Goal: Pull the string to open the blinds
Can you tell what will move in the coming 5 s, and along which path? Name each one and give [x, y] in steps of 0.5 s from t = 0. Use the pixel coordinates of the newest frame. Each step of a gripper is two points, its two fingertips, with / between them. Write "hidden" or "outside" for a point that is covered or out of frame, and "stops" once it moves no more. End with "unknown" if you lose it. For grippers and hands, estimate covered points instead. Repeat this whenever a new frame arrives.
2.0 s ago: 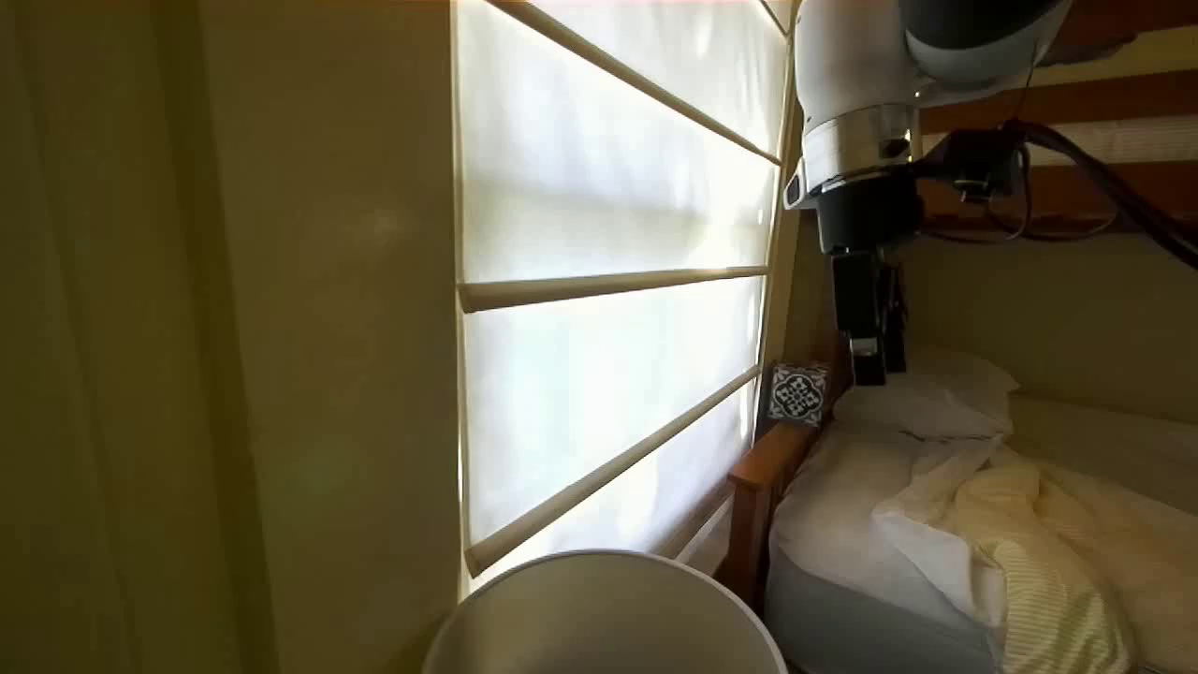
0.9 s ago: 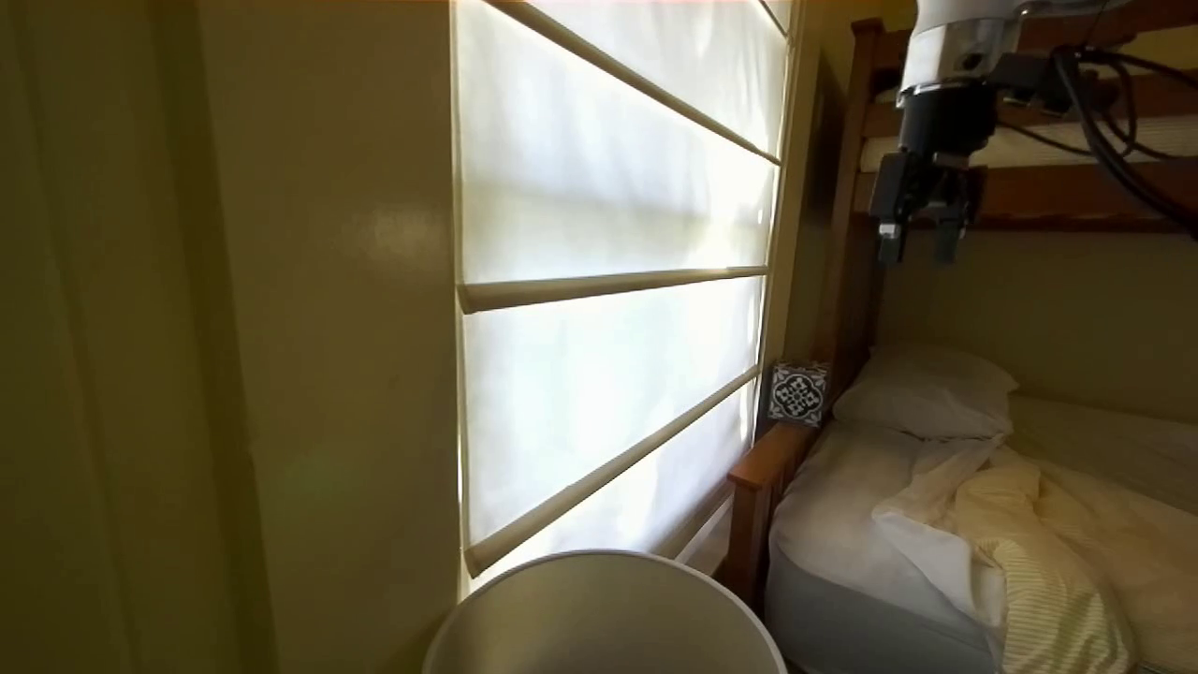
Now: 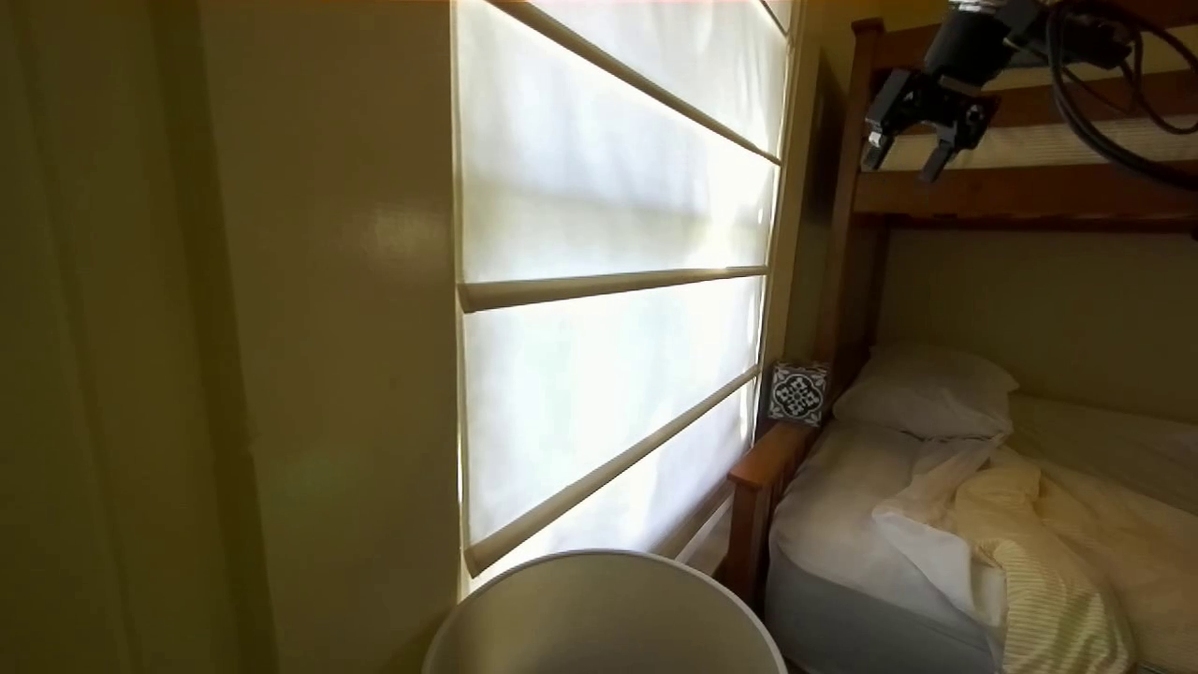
gripper: [925, 178]/[872, 168] [911, 80]/[862, 68] [904, 44]/[855, 39] [897, 27]/[849, 15] outside outside [831, 5]/outside [802, 18]/[762, 11] [809, 13]/[774, 9] [787, 21]/[773, 20] [782, 18]/[781, 18]

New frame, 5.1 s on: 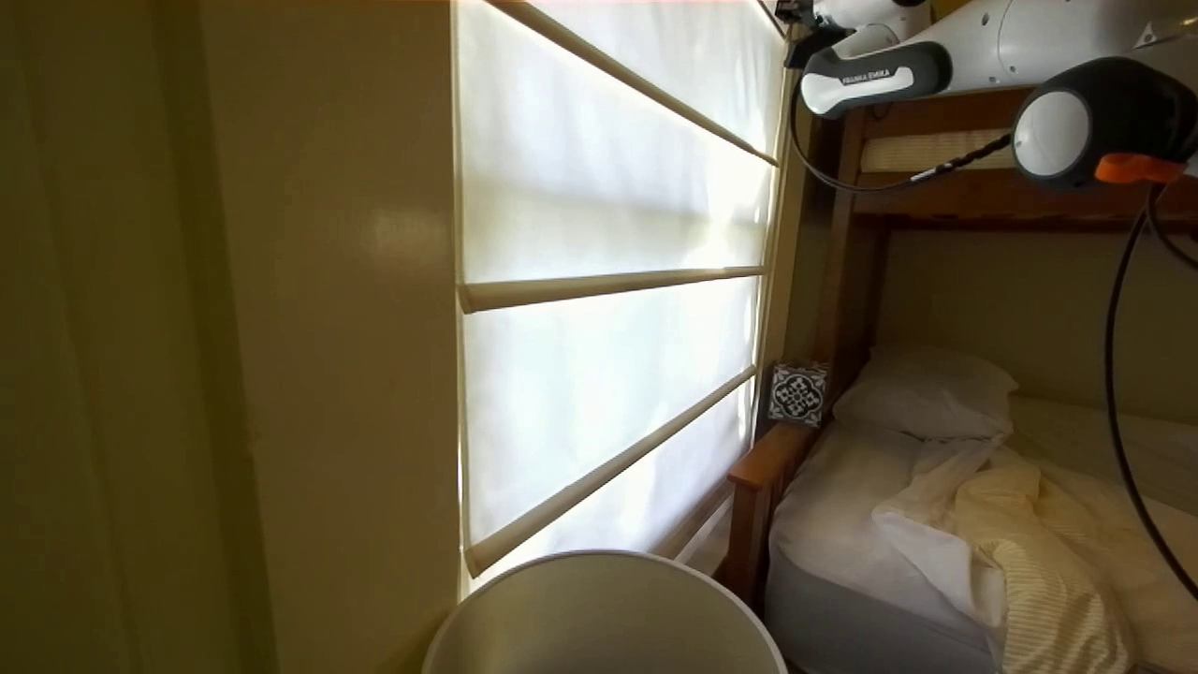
cream fabric roman blind: [614, 273] [614, 273] [616, 271] [620, 266] [622, 265] [622, 257] [623, 247] [630, 243] [625, 242] [621, 223] [624, 212]
white pull cord with tassel: [790, 34] [810, 36] [828, 60] [830, 94] [826, 104] [819, 126] [809, 161] [812, 184] [811, 187] [818, 206] [824, 220]
gripper: [787, 13]/[786, 13] [811, 31]/[810, 31] [835, 88]/[834, 88] [830, 169]/[829, 169] [829, 175]/[828, 175] [810, 213]/[809, 213] [808, 292]/[807, 292] [813, 338]/[813, 338] [811, 344]/[810, 343] [824, 387]/[823, 387] [833, 411]/[832, 410]

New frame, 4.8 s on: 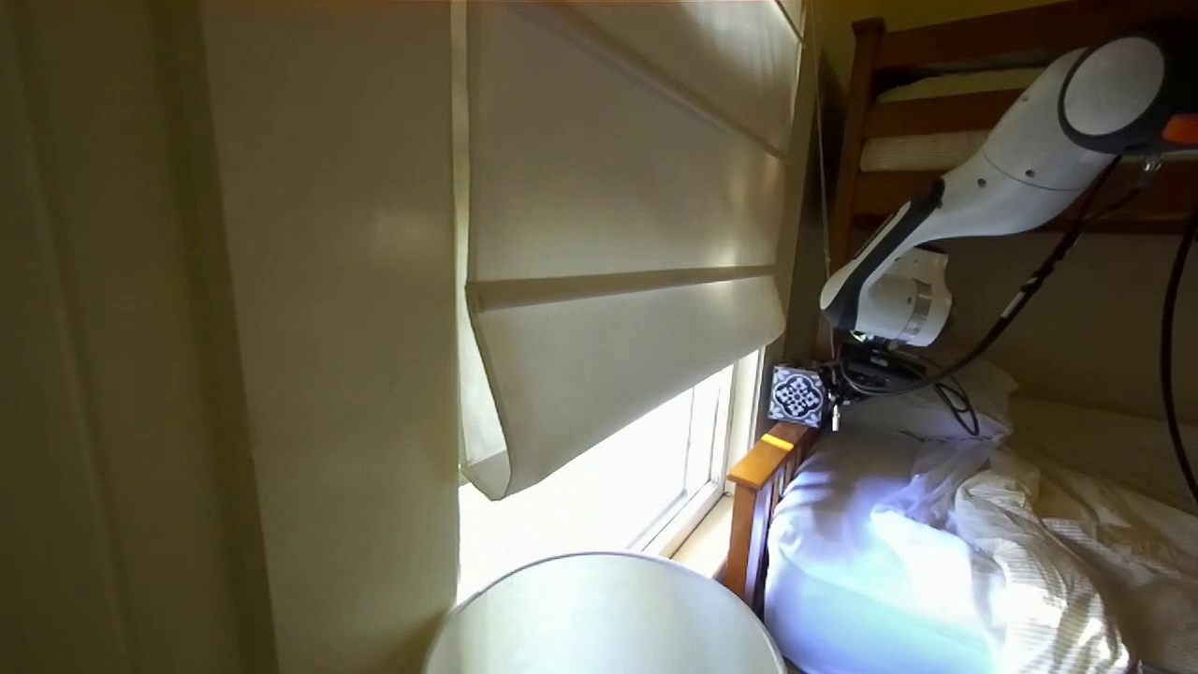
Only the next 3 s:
cream fabric roman blind: [622, 212] [627, 211] [625, 195] [624, 189] stops
white pull cord with tassel: [824, 219] [824, 222] [822, 238] [823, 247] [807, 240] [799, 210] [799, 210]
gripper: [833, 409]/[833, 408] [829, 410]/[828, 410] [830, 451]/[830, 451] [849, 507]/[848, 507] [864, 546]/[842, 539] [903, 528]/[856, 517] [952, 475]/[903, 470]

